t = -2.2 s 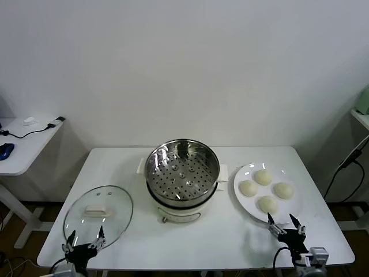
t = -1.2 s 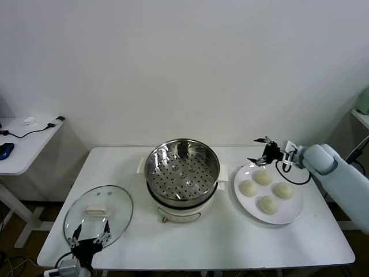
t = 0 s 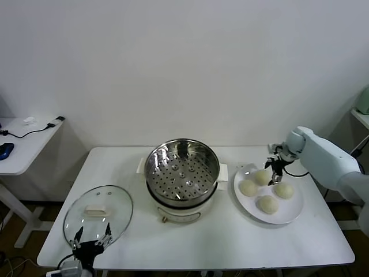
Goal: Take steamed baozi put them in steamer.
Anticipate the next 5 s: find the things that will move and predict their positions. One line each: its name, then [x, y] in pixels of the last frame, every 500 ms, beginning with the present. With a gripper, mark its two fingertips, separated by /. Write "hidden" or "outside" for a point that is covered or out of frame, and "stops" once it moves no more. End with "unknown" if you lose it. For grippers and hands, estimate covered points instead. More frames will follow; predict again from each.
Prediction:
white baozi: [263, 177] [261, 176] [252, 164] [209, 138] [188, 153] [184, 157] stops
robot's left gripper: [81, 228]/[107, 223] [83, 227]/[109, 223] [85, 225]/[111, 221] [88, 224]/[114, 221] [87, 226]/[113, 223] [87, 225]/[113, 223] [88, 225]/[114, 222] [88, 223]/[114, 220] [88, 223]/[113, 220] [86, 225]/[112, 222] [86, 226]/[111, 223]
robot's right gripper: [267, 168]/[269, 185] [265, 170]/[267, 182] [257, 145]/[259, 156] [196, 136]/[207, 146] [180, 149]/[194, 154] [178, 154]/[191, 158] [176, 144]/[195, 153] [235, 139]/[246, 157] [257, 166]/[261, 185] [254, 178]/[255, 195] [251, 179]/[252, 194]

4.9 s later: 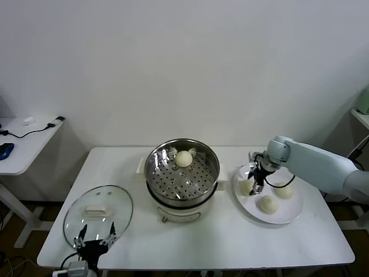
white baozi: [247, 187] [245, 164] [230, 154] [196, 163] [162, 171] stops
white baozi: [268, 204] [268, 204] [268, 204] [268, 204] [268, 204] [268, 204] [268, 204] [268, 204] [268, 204] [268, 201] [253, 176]
robot's right gripper: [251, 178]/[252, 194] [252, 164]/[253, 179] [216, 131]/[217, 147] [176, 150]/[177, 167] [166, 163]/[165, 179] [171, 153]/[173, 172] [239, 139]/[245, 159] [274, 178]/[280, 198] [274, 193]/[278, 212] [271, 196]/[274, 213] [259, 162]/[264, 177]

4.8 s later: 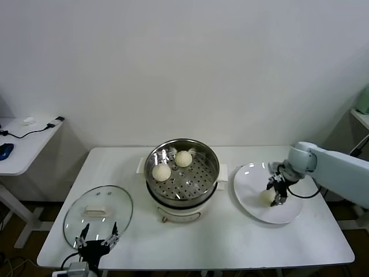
white baozi: [268, 197] [230, 145] [195, 174] [179, 189] [176, 191] stops
white baozi: [284, 190] [284, 190] [284, 190] [284, 190] [284, 190] [284, 190] [284, 190] [284, 190] [283, 188] [264, 183] [235, 176]
robot's right gripper: [269, 186]/[273, 201] [219, 138]/[230, 153] [178, 172]/[196, 180] [169, 188]/[187, 192] [173, 168]/[195, 175] [246, 144]/[261, 161] [283, 169]/[290, 188] [286, 179]/[291, 197] [286, 182]/[288, 196] [275, 157]/[278, 171] [222, 140]/[224, 155]

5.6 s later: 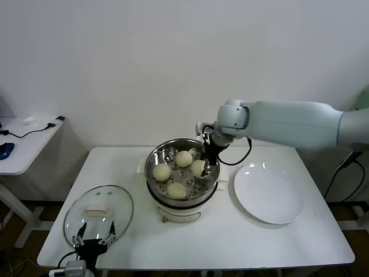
glass lid with white handle: [98, 218] [98, 218] [98, 218] [98, 218] [98, 218] [98, 218] [98, 218] [98, 218] [98, 218] [96, 215] [82, 191]
robot's left gripper: [85, 223]/[111, 222] [84, 222]/[111, 221] [84, 220]/[111, 219] [83, 210]/[110, 210] [78, 200]/[106, 202] [64, 197]/[89, 204] [77, 206]/[88, 216] [85, 202]/[93, 213] [88, 200]/[93, 208] [89, 201]/[90, 203] [70, 182]/[71, 183]
robot's right gripper: [204, 161]/[205, 176] [204, 164]/[205, 183] [195, 143]/[194, 163] [226, 109]/[212, 123] [277, 136]/[257, 141] [297, 188]/[275, 188] [305, 198]/[282, 195] [307, 201]/[284, 198] [307, 203]/[284, 199] stops

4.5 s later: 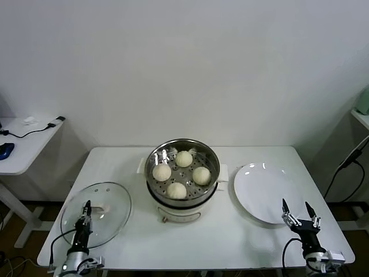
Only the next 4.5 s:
glass lid with white handle: [96, 215] [82, 191] [105, 169] [150, 168] [179, 164] [186, 168] [182, 170] stops
robot's left gripper: [89, 201]/[90, 203] [70, 182]/[71, 183] [90, 151]/[91, 152] [139, 150]/[140, 152] [170, 145]/[170, 147] [178, 149]/[178, 150] [173, 151]/[173, 152] [172, 152]/[173, 157] [172, 148]/[180, 162] [122, 151]/[148, 160]
robot's right gripper: [306, 202]/[283, 199] [305, 201]/[281, 199] [299, 203]/[276, 201] [295, 205]/[271, 204] [297, 210]/[273, 209] [298, 210]/[274, 209] [299, 210]/[275, 208] [299, 210]/[275, 208] [298, 209]/[274, 207] [296, 206]/[272, 204]

